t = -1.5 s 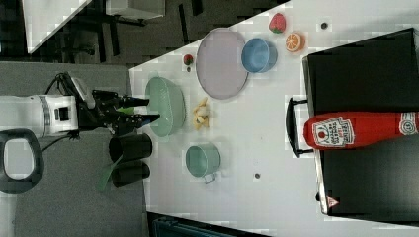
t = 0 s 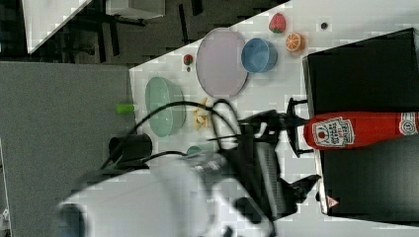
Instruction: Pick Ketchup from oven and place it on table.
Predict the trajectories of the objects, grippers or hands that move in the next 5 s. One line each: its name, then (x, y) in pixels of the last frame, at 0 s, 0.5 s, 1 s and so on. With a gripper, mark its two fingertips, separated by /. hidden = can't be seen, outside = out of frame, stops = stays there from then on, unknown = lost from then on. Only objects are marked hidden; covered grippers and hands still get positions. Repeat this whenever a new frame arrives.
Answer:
red ketchup bottle: (362, 129) (355, 118) (316, 113) (264, 110) (213, 107) (157, 97) (200, 109) (256, 124) (259, 123) (261, 121) (262, 119)
black robot gripper: (308, 122)/(321, 177) (315, 113)/(324, 153) (284, 107)/(293, 142) (239, 103)/(250, 136) (194, 99)/(206, 130) (145, 96)/(159, 116) (190, 110)/(201, 126) (249, 126)/(255, 138) (214, 118)/(223, 135) (175, 109)/(187, 131) (135, 100)/(151, 127)

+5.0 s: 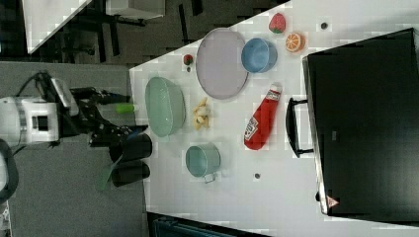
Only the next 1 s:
black robot gripper: (132, 99)/(149, 126) (144, 101)/(158, 128) (145, 101)/(159, 128)

